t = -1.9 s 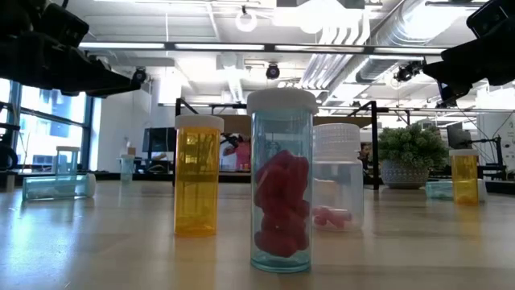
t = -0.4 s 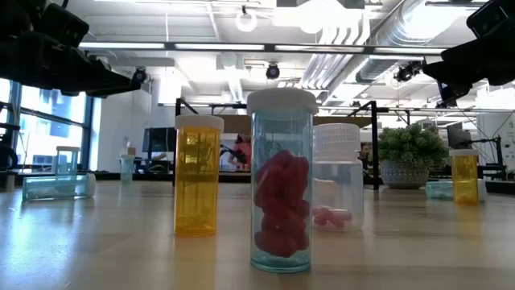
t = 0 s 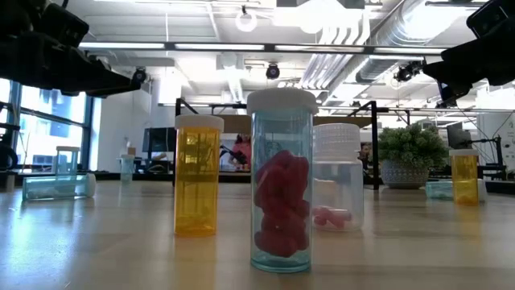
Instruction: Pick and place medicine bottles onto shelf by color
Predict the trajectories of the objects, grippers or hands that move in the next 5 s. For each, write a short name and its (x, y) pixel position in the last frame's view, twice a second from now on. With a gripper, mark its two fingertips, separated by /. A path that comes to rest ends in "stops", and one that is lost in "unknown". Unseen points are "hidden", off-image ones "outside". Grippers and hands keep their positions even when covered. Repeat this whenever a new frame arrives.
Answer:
robot's left gripper: (140, 86)/(130, 84) (140, 86)/(130, 84) (140, 86)/(130, 84) (140, 86)/(130, 84) (140, 84)/(131, 81) (140, 83)/(131, 80) (140, 83)/(131, 80) (140, 83)/(133, 72) (142, 69)/(135, 55) stops
robot's right gripper: (441, 58)/(424, 71) (441, 58)/(424, 71) (441, 58)/(424, 71) (441, 58)/(424, 71) (441, 59)/(424, 71) (441, 58)/(424, 71) (441, 58)/(424, 71) (441, 58)/(424, 71) (439, 36)/(422, 51) (439, 28)/(422, 43) (427, 42)/(414, 57)

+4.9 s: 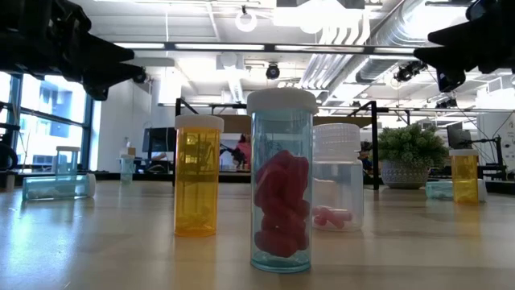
robot's right gripper: (428, 39)/(415, 54) (423, 33)/(406, 54) (405, 7)/(391, 29) (358, 28)/(350, 43) (311, 84)/(311, 91) (282, 133)/(288, 137) (273, 149)/(280, 149) (281, 159)/(288, 160) (282, 160)/(286, 160) (287, 78)/(291, 81) (329, 25)/(334, 29)

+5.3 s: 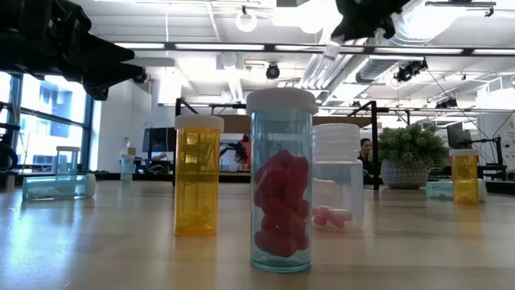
small clear bottle with white cap: (333, 48) (325, 90) (328, 105) (331, 107) stops
robot's left gripper: (142, 70)/(135, 57) (142, 70)/(135, 57) (142, 70)/(135, 57) (142, 70)/(135, 57) (142, 70)/(135, 57) (142, 70)/(135, 57) (142, 71)/(135, 57) (142, 71)/(135, 58) (142, 71)/(135, 57) (142, 37)/(133, 19) (134, 30)/(127, 9)
robot's right gripper: (333, 38)/(339, 41) (321, 83)/(327, 85) (325, 99)/(331, 100) (326, 102)/(332, 104) (327, 104)/(337, 106) (323, 83)/(334, 85) (342, 71)/(351, 73) (366, 53)/(371, 57) (371, 51)/(374, 60) (358, 59)/(362, 67) (356, 44)/(359, 54)

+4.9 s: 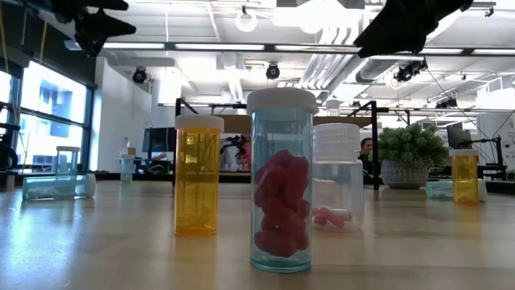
small blue pill bottle: (67, 168) (67, 168) (67, 168) (67, 168) (67, 168) (67, 168) (67, 168) (66, 168) (65, 168) (77, 155) (142, 89)
robot's left gripper: (136, 30)/(129, 10) (134, 35)/(128, 12) (95, 86)/(85, 73) (78, 111)/(65, 105) (79, 110)/(66, 107) (75, 127)/(68, 127) (75, 138)/(80, 137) (68, 151)/(80, 152) (61, 156)/(73, 157) (63, 156)/(69, 157) (126, 97)/(130, 94)

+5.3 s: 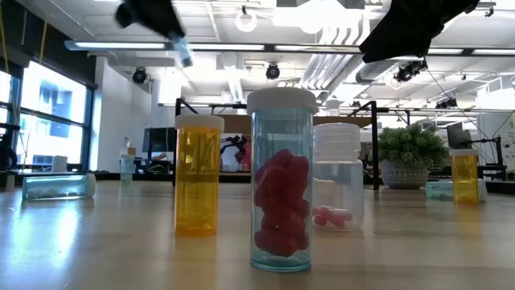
small blue pill bottle: (182, 50) (212, 38) (224, 70) (222, 101) (216, 108) stops
robot's left gripper: (180, 42)/(185, 38) (209, 33)/(214, 30) (222, 69)/(228, 67) (219, 97)/(225, 96) (213, 105)/(219, 105) (212, 105)/(219, 105) (211, 105)/(221, 104) (213, 81)/(223, 78) (204, 64)/(213, 62) (197, 48)/(203, 46) (192, 54)/(195, 49)

